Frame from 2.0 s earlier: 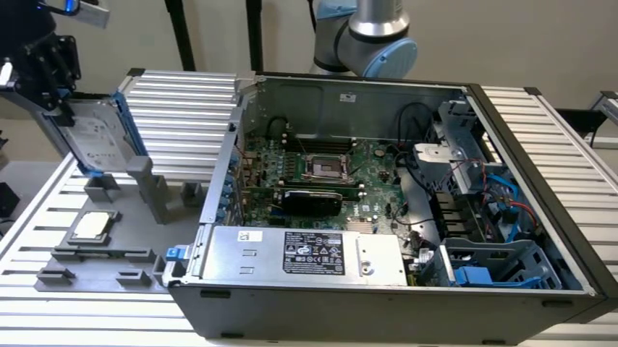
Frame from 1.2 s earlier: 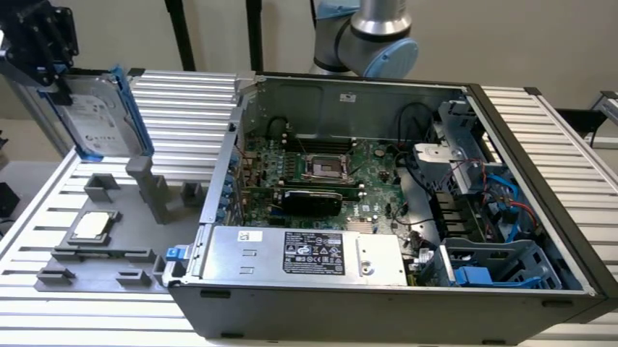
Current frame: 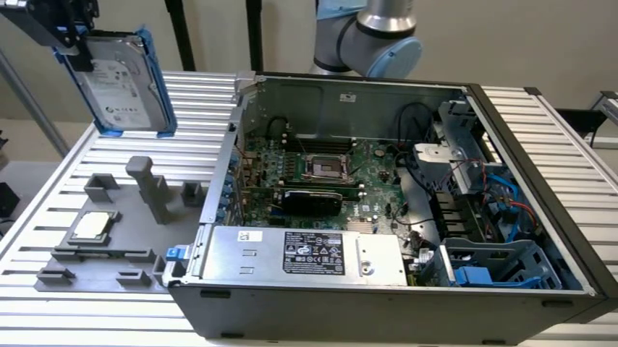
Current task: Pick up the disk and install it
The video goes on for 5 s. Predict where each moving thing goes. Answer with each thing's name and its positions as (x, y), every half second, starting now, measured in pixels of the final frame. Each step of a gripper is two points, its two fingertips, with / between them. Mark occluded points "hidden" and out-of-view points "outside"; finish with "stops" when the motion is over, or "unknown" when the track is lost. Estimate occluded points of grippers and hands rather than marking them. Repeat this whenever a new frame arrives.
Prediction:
hard disk in blue caddy: (118, 83) (131, 71) (146, 64) (161, 60) (178, 59) (194, 59) (210, 59) (231, 63) (252, 67) (272, 71) (293, 75)
gripper: (98, 55)/(90, 65) (111, 42)/(104, 52) (125, 34)/(119, 43) (141, 30)/(135, 40) (158, 29)/(153, 39) (176, 29)/(171, 39) (194, 31)/(190, 41) (213, 34)/(209, 45) (232, 39)/(229, 49) (251, 43)/(249, 54) (271, 47)/(270, 58)

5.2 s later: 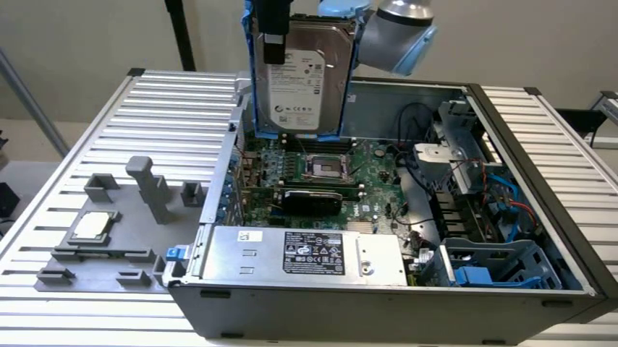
hard disk in blue caddy: (301, 77) (323, 81) (346, 86) (368, 92) (391, 97) (411, 104) (427, 114) (442, 124) (457, 138) (471, 152) (487, 165)
gripper: (279, 49)/(279, 60) (300, 53)/(300, 64) (321, 57)/(322, 69) (342, 62)/(344, 74) (364, 67)/(367, 79) (385, 74)/(389, 87) (400, 84)/(405, 98) (413, 96)/(419, 111) (426, 109)/(433, 125) (440, 123)/(448, 140) (459, 135)/(468, 154)

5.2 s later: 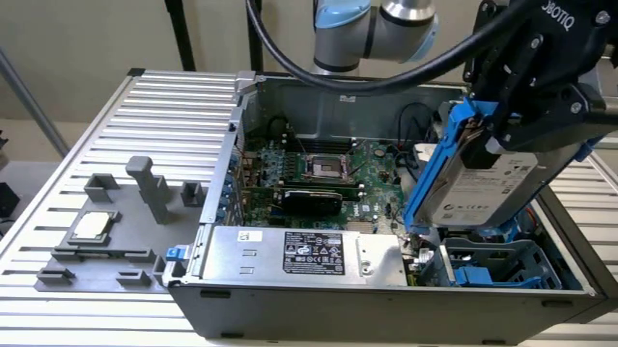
hard disk in blue caddy: (493, 170) (511, 179) (529, 185) (547, 191) (552, 194) (552, 194) (552, 194) (549, 194) (543, 197) (538, 201) (536, 203)
gripper: (467, 140)/(477, 159) (492, 150)/(503, 170) (517, 156)/(530, 177) (538, 162)/(552, 183) (540, 165)/(553, 186) (540, 166)/(553, 186) (540, 166)/(554, 186) (537, 166)/(550, 186) (529, 169)/(543, 189) (525, 174)/(538, 194) (522, 177)/(535, 198)

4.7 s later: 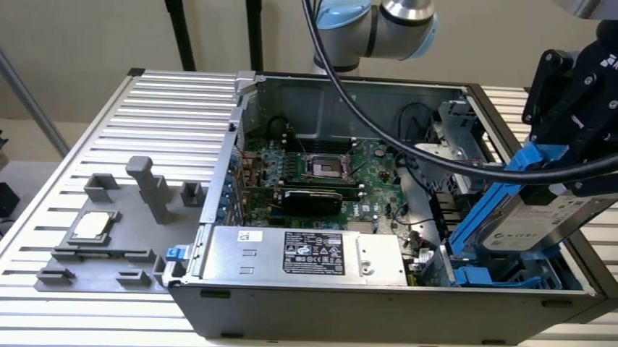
hard disk in blue caddy: (536, 202) (535, 204) (535, 206) (535, 207) (534, 209) (532, 211) (530, 212) (526, 214) (522, 216) (519, 218) (517, 220)
gripper: (524, 176)/(536, 196) (522, 178)/(534, 198) (522, 180)/(534, 200) (521, 182)/(533, 202) (523, 183)/(535, 204) (522, 185)/(534, 206) (519, 187)/(531, 207) (516, 188)/(527, 208) (512, 191)/(523, 211) (509, 194)/(519, 214) (506, 196)/(516, 216)

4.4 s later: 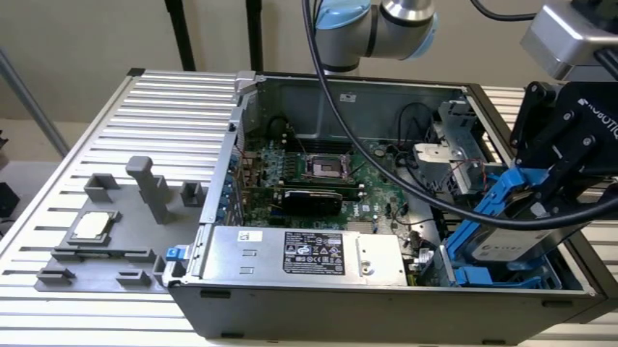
hard disk in blue caddy: (519, 218) (517, 220) (515, 221) (513, 223) (512, 224) (512, 224) (488, 252) (473, 269) stops
gripper: (510, 193)/(520, 213) (506, 195)/(516, 215) (504, 197)/(514, 217) (503, 198)/(513, 218) (503, 199)/(513, 219) (502, 199)/(512, 219) (501, 196)/(514, 222) (504, 196)/(517, 223) (510, 197)/(522, 222) (514, 206)/(517, 213) (515, 209)/(516, 210)

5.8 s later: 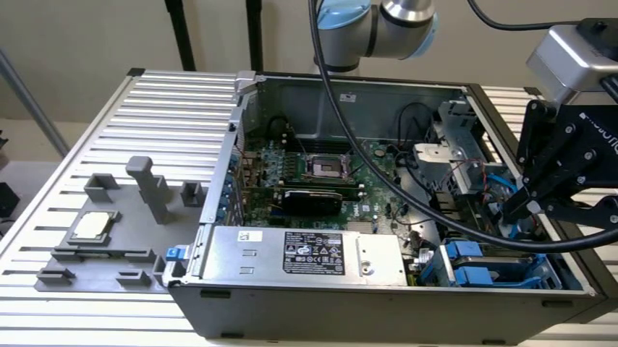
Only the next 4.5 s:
gripper: (515, 209)/(516, 210) (520, 209)/(521, 210) (539, 212)/(540, 213) (547, 214)/(548, 216) (540, 212)/(541, 213) (530, 208)/(531, 210) (526, 212)/(526, 214) (520, 216)/(521, 217) (508, 211)/(513, 220) (493, 205)/(504, 226)

